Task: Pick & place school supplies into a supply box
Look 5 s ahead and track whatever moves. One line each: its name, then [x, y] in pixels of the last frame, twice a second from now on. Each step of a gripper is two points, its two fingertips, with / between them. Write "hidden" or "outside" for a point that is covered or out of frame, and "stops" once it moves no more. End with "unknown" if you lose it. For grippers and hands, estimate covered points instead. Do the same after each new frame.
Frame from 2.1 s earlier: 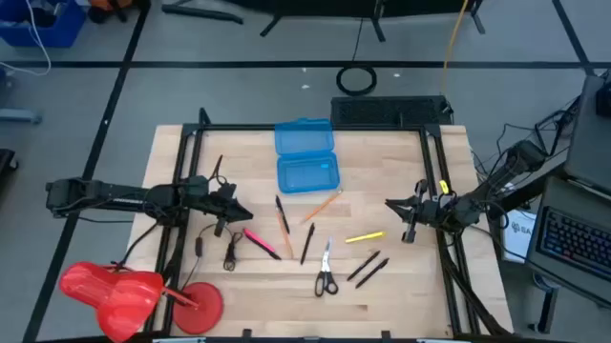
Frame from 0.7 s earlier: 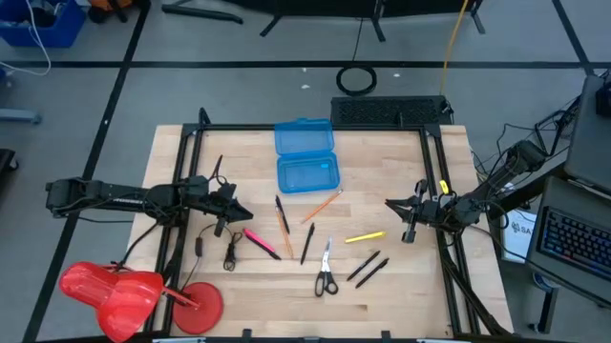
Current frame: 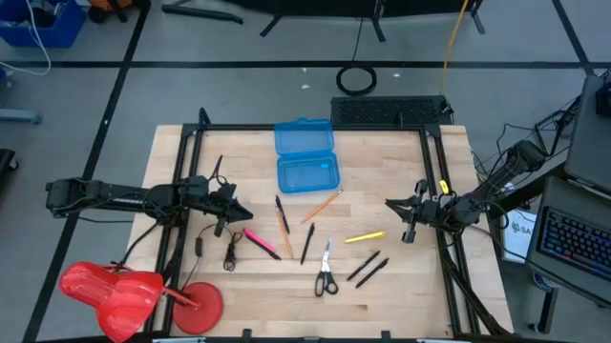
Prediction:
robot's left gripper: [252, 216]/[252, 217] [255, 205]/[255, 207] [256, 190]/[256, 191] [256, 191]/[256, 192] [256, 193]/[256, 194] [256, 194]/[256, 195] [256, 195]/[256, 197] [256, 200]/[256, 202] stops
robot's right gripper: [385, 204]/[385, 203] [386, 203]/[386, 202] [387, 200]/[387, 199] [388, 196]/[388, 195] [387, 196]/[387, 196] [376, 218]/[376, 218] [355, 242]/[355, 241] [340, 258]/[340, 254] [358, 245]/[359, 237] stops

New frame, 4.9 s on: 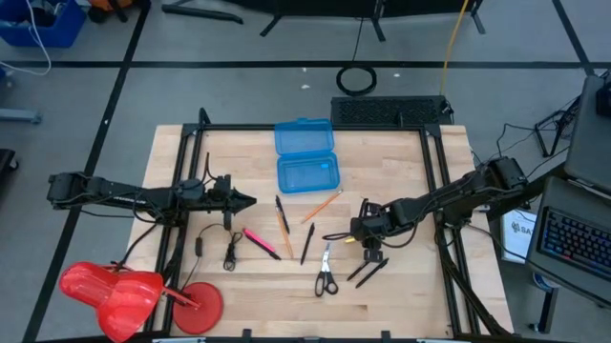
yellow highlighter: [365, 236] [365, 236] [365, 236] [365, 236] [364, 235] [364, 234] [362, 233] [356, 229] [344, 212] [329, 191] [324, 176]
robot's right gripper: [361, 243]/[361, 235] [361, 243]/[361, 236] [365, 242]/[366, 235] [365, 242]/[365, 237] [364, 241]/[364, 240] [363, 240]/[363, 239] [359, 238]/[359, 237] [353, 232]/[353, 231] [339, 219]/[339, 218] [323, 190]/[323, 188] [321, 173]/[321, 172]

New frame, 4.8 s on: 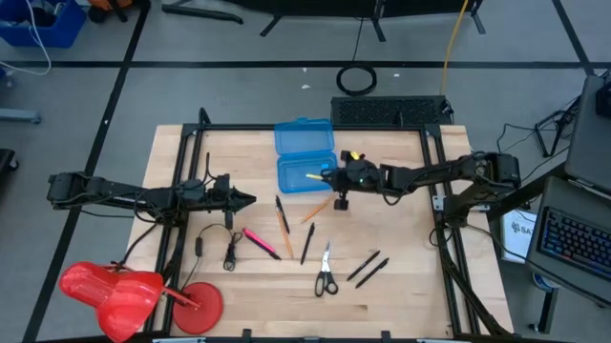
yellow highlighter: [327, 179] [321, 171] [312, 175] [313, 177] [315, 177] [314, 182] stops
robot's right gripper: [321, 178]/[321, 177] [316, 170]/[316, 169] [308, 176]/[308, 175] [313, 178]/[313, 177] [313, 179]/[313, 177] [313, 180]/[313, 176] [310, 181]/[311, 176] [307, 188]/[307, 183] [309, 204]/[309, 198] [315, 234]/[315, 229] [325, 263]/[325, 260]

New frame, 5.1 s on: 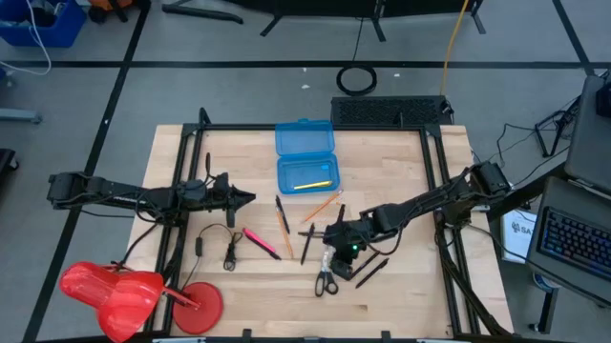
black pen: [364, 266] [364, 266] [364, 266] [364, 266] [364, 266] [364, 266] [365, 266] [363, 265] [361, 264] [359, 262] [350, 257]
robot's right gripper: [331, 269]/[331, 266] [357, 275]/[357, 271] [360, 258]/[359, 255] [362, 260]/[362, 255] [367, 270]/[364, 261] [368, 270]/[366, 262] [368, 271]/[366, 262] [367, 269]/[365, 263] [366, 267]/[365, 266] [362, 266]/[362, 265] [359, 260]/[359, 259]

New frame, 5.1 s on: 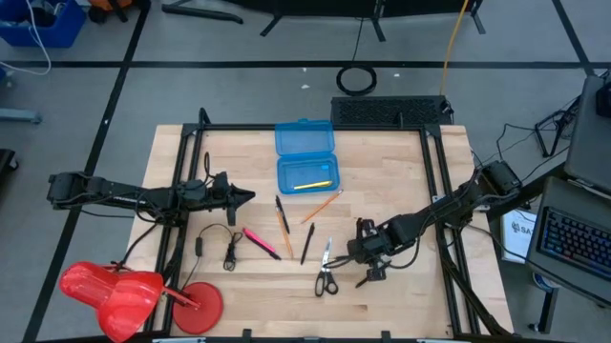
black pen: [347, 255] [335, 235] [330, 211] [323, 194] [316, 184] [314, 179] [316, 178] [315, 178] [313, 177] [310, 164] [309, 162]
robot's right gripper: [358, 257]/[358, 255] [344, 234]/[344, 233] [330, 212]/[330, 211] [320, 192]/[320, 191] [312, 181]/[312, 180] [313, 179]/[313, 178] [315, 180]/[315, 177] [314, 179]/[314, 177] [314, 180]/[315, 176] [310, 181]/[310, 175] [305, 184]/[306, 177]

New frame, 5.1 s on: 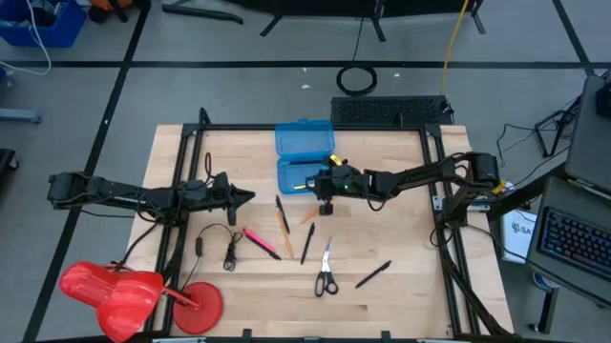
robot's right gripper: [304, 186]/[305, 180] [303, 213]/[303, 207] [308, 235]/[308, 229] [316, 253]/[316, 247] [332, 259]/[332, 253] [355, 275]/[355, 269] [371, 277]/[371, 271] [376, 277]/[376, 271] stops

